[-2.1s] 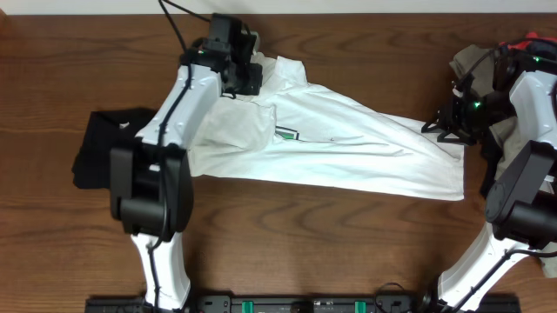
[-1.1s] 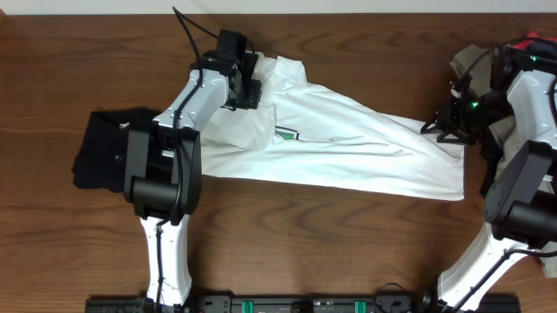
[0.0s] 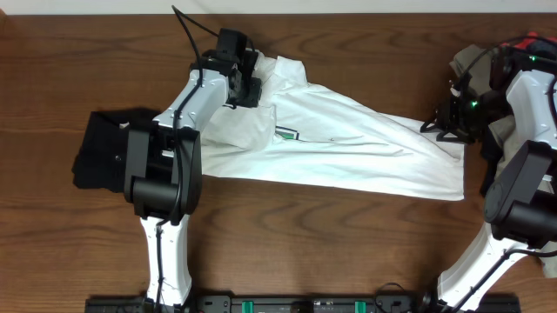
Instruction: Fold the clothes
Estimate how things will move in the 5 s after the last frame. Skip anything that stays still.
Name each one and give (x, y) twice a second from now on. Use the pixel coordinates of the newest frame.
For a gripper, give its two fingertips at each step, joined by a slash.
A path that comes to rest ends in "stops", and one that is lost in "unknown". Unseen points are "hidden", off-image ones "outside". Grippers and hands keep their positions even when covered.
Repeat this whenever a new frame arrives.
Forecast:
robot's left gripper: (246, 94)/(253, 96) (248, 96)/(252, 97) (248, 103)/(249, 103) (234, 95)/(235, 95) (237, 129)/(238, 129) (226, 143)/(227, 143) (216, 132)/(234, 133) (270, 135)/(286, 143) (263, 132)/(279, 140) (253, 125)/(265, 131) (272, 136)/(273, 137)

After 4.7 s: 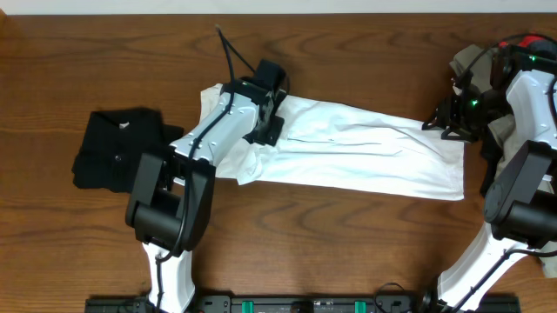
robot's left gripper: (262, 135)/(264, 136) (277, 127)/(278, 128) (288, 140)/(289, 141) (288, 140)/(289, 141) (288, 140)/(289, 141) (283, 145)/(284, 145) (269, 161)/(270, 161) (256, 161)/(275, 172) (229, 150)/(252, 155) (243, 162)/(264, 163) (255, 158)/(269, 159)
robot's right gripper: (424, 128)/(441, 136) (424, 128)/(441, 136) (431, 135)/(454, 145) (441, 164)/(461, 175) (440, 156)/(446, 162) (459, 141)/(460, 142) (477, 145)/(479, 147) (479, 152)/(487, 158) (436, 131)/(447, 138) (430, 131)/(441, 138) (429, 133)/(440, 139)

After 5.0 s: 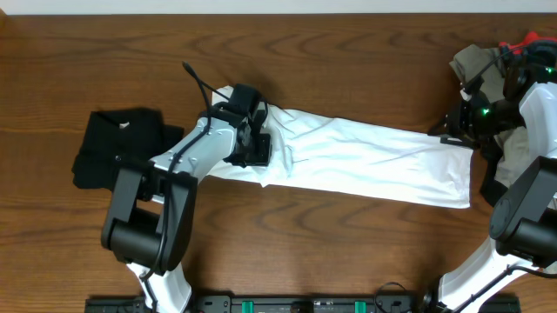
white t-shirt: (329, 154) (328, 155) (324, 156) (318, 157) (312, 158) (309, 158) (308, 158) (308, 158) (307, 159) (356, 154) (345, 153)
robot's left gripper: (255, 158)/(269, 159) (260, 160)/(261, 160) (226, 162)/(227, 162) (200, 159)/(218, 158) (215, 151)/(216, 151) (185, 142)/(199, 142) (178, 137)/(204, 136) (161, 127)/(199, 124) (162, 133)/(200, 130) stops
robot's right gripper: (429, 133)/(440, 139) (429, 133)/(440, 140) (429, 134)/(440, 140) (430, 135)/(442, 142) (421, 150)/(438, 160) (420, 155)/(438, 165) (422, 155)/(446, 168) (433, 164)/(458, 181) (428, 178)/(429, 179) (487, 151)/(487, 151) (422, 122)/(422, 122)

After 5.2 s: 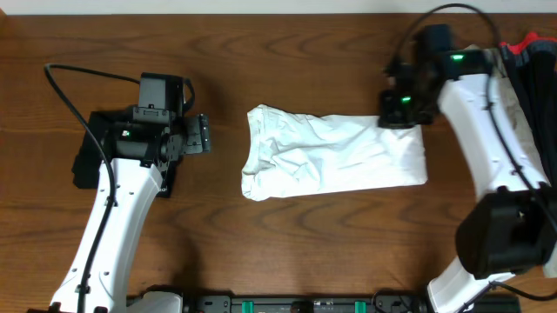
white t-shirt: (331, 153) (330, 153) (329, 153) (332, 153) (326, 155) (284, 163) (274, 163) (265, 163) stops
robot's left gripper: (162, 134)/(200, 131) (161, 134)/(200, 132) (204, 140)/(240, 134) (252, 163)/(281, 151) (284, 163)/(285, 163) (224, 140)/(225, 140) (264, 154)/(265, 154) (269, 159)/(303, 175) (211, 124)/(213, 124) (156, 136)/(157, 136) (150, 135)/(151, 134)
robot's right gripper: (377, 124)/(377, 124) (337, 144)/(348, 143) (376, 138)/(392, 140) (405, 138)/(420, 142) (405, 140)/(419, 144) (405, 140)/(419, 144) (402, 139)/(416, 143) (402, 139)/(416, 144) (353, 134)/(355, 134) (229, 139)/(229, 139) (251, 143)/(251, 143)

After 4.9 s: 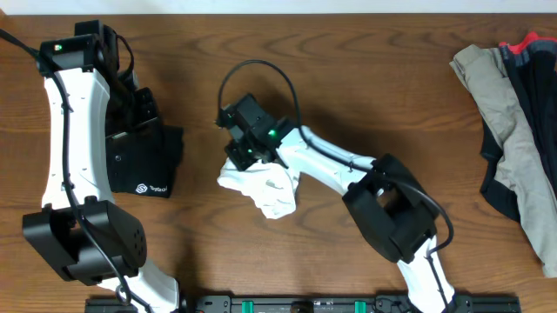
white t-shirt: (264, 166) (283, 161) (294, 157) (295, 158) (295, 158) (296, 158) stops
robot's left gripper: (150, 135)/(151, 135) (152, 133)/(153, 133) (180, 127)/(190, 124) (194, 124)/(204, 123) (202, 123)/(212, 122) (200, 122)/(213, 121) (192, 124)/(204, 122) (191, 117)/(212, 115) (246, 137)/(246, 137) (253, 186)/(254, 186) (236, 179)/(240, 178)
robot's right gripper: (236, 151)/(236, 151) (336, 108)/(336, 108) (315, 143)/(315, 143) (345, 155)/(345, 155) (324, 153)/(324, 153) (329, 147)/(329, 147) (290, 199)/(290, 199) (324, 162)/(324, 162) (316, 141)/(316, 141) (322, 147)/(322, 147) (346, 145)/(347, 145)

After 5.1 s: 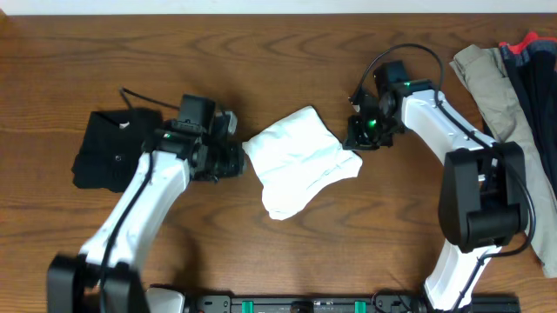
white t-shirt: (299, 160) (312, 158) (325, 156) (335, 154) (335, 154) (326, 179) (325, 183) (326, 183) (328, 181) (337, 174) (337, 174)
robot's left gripper: (241, 163)/(248, 162) (278, 182)/(285, 182) (277, 200)/(280, 200) (276, 167)/(293, 168) (244, 138)/(262, 138) (224, 140)/(242, 137) (237, 147)/(263, 147) (263, 163)/(286, 169) (282, 193)/(289, 195) (289, 216)/(296, 219) (268, 163)/(292, 166)
robot's right gripper: (343, 147)/(345, 147) (331, 154)/(334, 154) (348, 151)/(348, 151) (355, 144)/(357, 144) (305, 145)/(305, 145) (292, 200)/(292, 200) (332, 143)/(333, 143) (337, 179)/(337, 179) (342, 179)/(342, 179) (347, 164)/(350, 164) (330, 162)/(333, 163)

